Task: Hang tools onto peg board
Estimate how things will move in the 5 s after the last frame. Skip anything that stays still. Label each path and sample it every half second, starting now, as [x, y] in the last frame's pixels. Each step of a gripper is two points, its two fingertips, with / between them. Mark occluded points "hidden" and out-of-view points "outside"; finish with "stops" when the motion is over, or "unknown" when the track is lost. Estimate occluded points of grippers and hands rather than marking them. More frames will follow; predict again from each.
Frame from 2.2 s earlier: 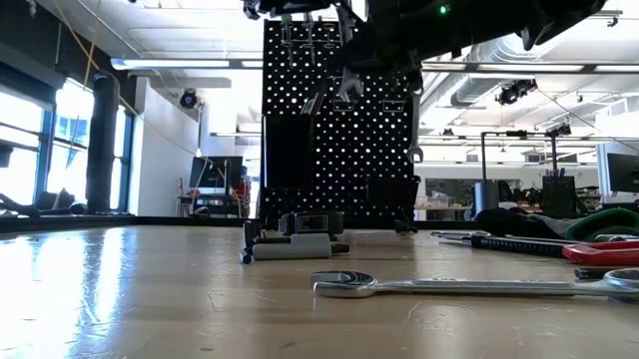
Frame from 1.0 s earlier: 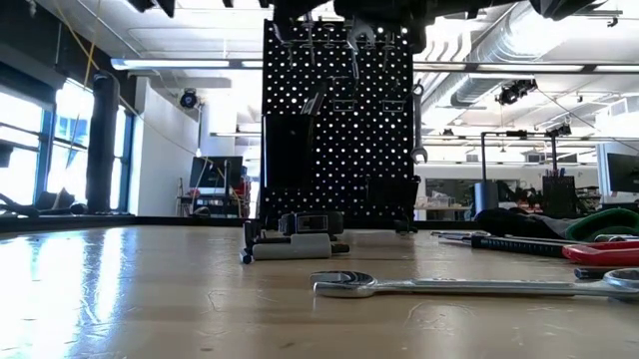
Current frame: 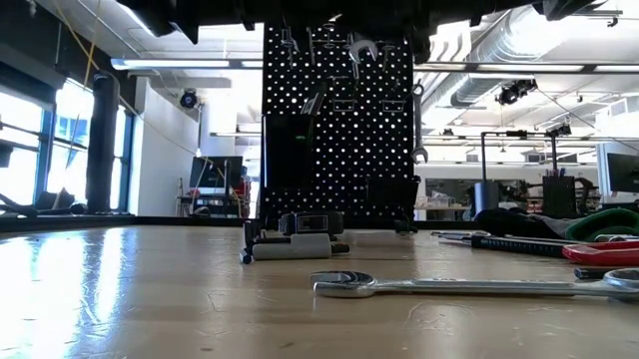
small silver combination wrench: [355, 26] [348, 39] [387, 78] [391, 83] [395, 88] [394, 80] [391, 64] [379, 50] [369, 39] [384, 42] [384, 44]
robot's left gripper: outside [361, 18]/[361, 18] [397, 59]/[397, 58] [404, 74]/[404, 74] [411, 74]/[411, 73] [401, 49]/[401, 49] [400, 42]/[400, 42] [395, 22]/[395, 21] [378, 4]/[379, 4] [396, 14]/[396, 14] [397, 12]/[397, 11]
robot's right gripper: [340, 23]/[341, 25] [386, 42]/[389, 49] [423, 53]/[427, 60] [429, 60]/[432, 67] [432, 65]/[435, 70] [460, 41]/[463, 44] [456, 49]/[458, 53] [477, 16]/[475, 20] [491, 13]/[486, 21] [440, 52]/[437, 60] [382, 59]/[380, 68]

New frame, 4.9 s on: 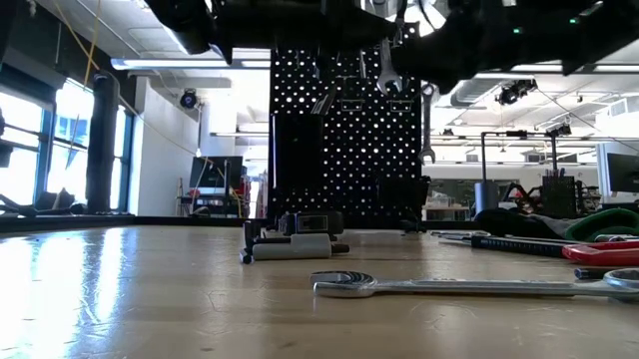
small silver combination wrench: [384, 44] [384, 46] [384, 55] [376, 69] [363, 85] [349, 101] [352, 107] [349, 118] [348, 120] [350, 107] [346, 108]
robot's left gripper: [396, 14]/[397, 14] [398, 9]/[399, 8] [388, 31]/[391, 25] [337, 21]/[340, 16] [323, 35]/[325, 30] [320, 39]/[322, 35] [321, 37]/[323, 33] [322, 34]/[324, 30] [322, 35]/[324, 30] [311, 53]/[313, 49] [305, 64]/[306, 60]
robot's right gripper: [392, 54]/[390, 65] [366, 56]/[365, 61] [367, 65]/[367, 65] [359, 91]/[359, 91] [345, 114]/[345, 115] [336, 117]/[336, 117] [339, 121]/[339, 121] [337, 132]/[337, 133] [337, 131]/[339, 134] [334, 118]/[340, 129] [370, 91]/[373, 104]

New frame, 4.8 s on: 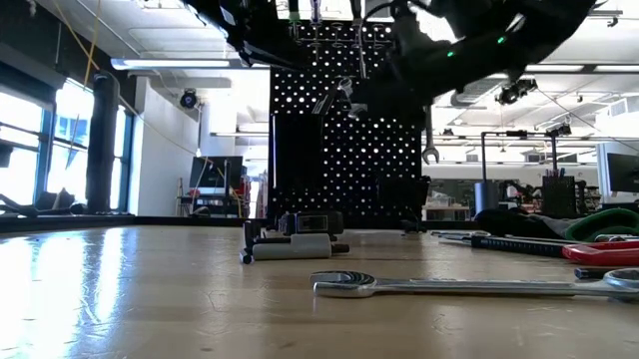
small silver combination wrench: [351, 99] [348, 118] [347, 126] stops
medium silver combination wrench: [460, 234] [460, 234] [460, 234] [458, 234] [453, 234] [419, 233] [389, 232] [360, 219] [336, 199] [326, 175] [315, 151]
black and grey tape measure: [312, 224] [312, 224] [312, 224] [312, 224] [312, 224] [312, 224] [306, 224] [291, 223] [276, 222] [267, 224] [267, 226]
robot's left gripper: [309, 54]/[310, 50] [302, 78]/[303, 74] [301, 85]/[302, 81] [319, 116]/[321, 113] [346, 148]/[348, 145] [347, 145]/[349, 142] [347, 145]/[349, 143] [349, 141]/[349, 136] [337, 157]/[334, 147] [336, 160]/[334, 149] [335, 147]/[323, 130]
robot's right gripper: [351, 99]/[356, 112] [392, 84]/[393, 99] [452, 155]/[457, 162] [474, 218]/[484, 223] [462, 233]/[471, 234] [462, 251]/[466, 250] [442, 239]/[444, 240] [407, 202]/[407, 202] [379, 160]/[379, 160] [366, 118]/[364, 120] [356, 92]/[353, 94]

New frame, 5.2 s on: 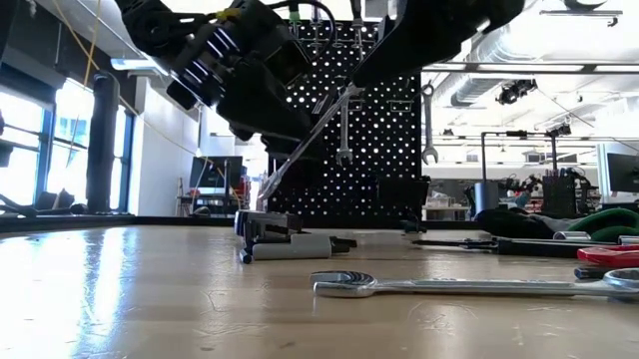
medium silver combination wrench: [309, 143] [302, 131] [301, 121] [307, 111] [332, 81] [362, 47] [385, 39] [386, 52] [379, 69] [373, 88] [375, 105]
robot's left gripper: [328, 134]/[312, 116] [322, 108]/[313, 98] [304, 92]/[302, 91] [311, 92]/[310, 91] [356, 75]/[355, 74] [385, 28]/[385, 28] [398, 23]/[398, 22] [396, 21]/[396, 21] [381, 62]/[381, 59] [348, 63]/[349, 60] [348, 70]/[348, 67]
robot's right gripper: [356, 82]/[352, 85] [350, 64]/[345, 68] [352, 54]/[345, 58] [380, 75]/[368, 84] [447, 34]/[438, 45] [425, 67]/[420, 83] [395, 38]/[392, 56] [362, 63]/[362, 67] [361, 96]/[361, 96] [360, 109]/[361, 109] [364, 124]/[364, 124]

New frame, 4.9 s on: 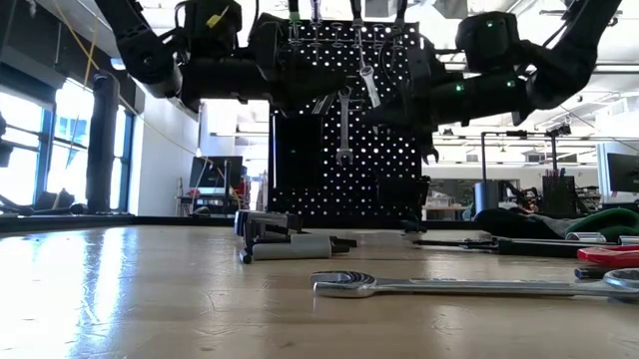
medium silver combination wrench: [374, 103] [376, 112] [375, 114] [372, 116] [367, 117] [367, 120] stops
hex key set with grey holder: [295, 246] [295, 246] [295, 246] [295, 246] [295, 246] [295, 246] [295, 246] [295, 246] [295, 246] [297, 245] [307, 239]
robot's left gripper: [348, 69]/[348, 66] [348, 71]/[348, 68] [348, 74]/[348, 71] [349, 75]/[350, 72] [349, 89]/[349, 86] [338, 110]/[337, 108] [323, 107]/[320, 104] [295, 78]/[289, 72] [261, 159]/[256, 157] [278, 171]/[263, 165] [306, 235]/[291, 239]
robot's right gripper: [363, 119]/[363, 119] [366, 128]/[366, 128] [367, 129]/[367, 131] [366, 133]/[370, 140] [367, 142]/[372, 153] [376, 157]/[380, 169] [432, 130]/[421, 153] [570, 64]/[529, 105] [557, 98]/[528, 119] [494, 159]/[475, 171] [439, 156]/[428, 167]

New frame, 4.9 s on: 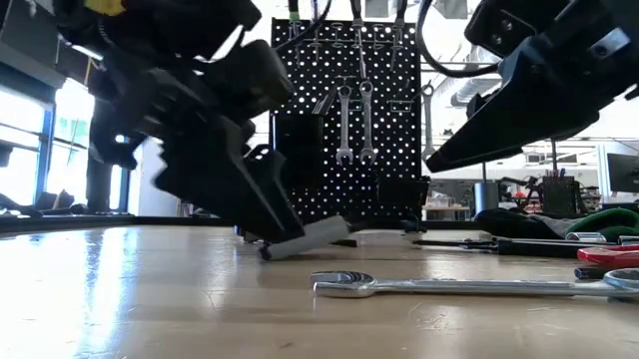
hex key set with grey holder: [307, 238] [310, 240] [313, 241] [316, 242] [320, 236] [323, 229] [325, 224] [321, 225] [316, 226] stops
robot's left gripper: [304, 220]/[285, 218] [309, 236]/[305, 238] [322, 177]/[322, 177] [316, 162]/[316, 162] [291, 196]/[287, 196] [294, 230]/[289, 232] [301, 227]/[297, 228] [307, 222]/[303, 224] [309, 220]/[305, 221] [314, 214]/[310, 215] [305, 172]/[300, 171]
robot's right gripper: [442, 155]/[430, 166] [436, 163]/[427, 170] [442, 175]/[436, 183] [426, 197]/[421, 201] [368, 243]/[364, 232] [363, 255]/[359, 235] [348, 248]/[347, 255] [338, 237]/[342, 251] [323, 228]/[334, 243] [325, 231]/[340, 242] [330, 237]/[346, 245]

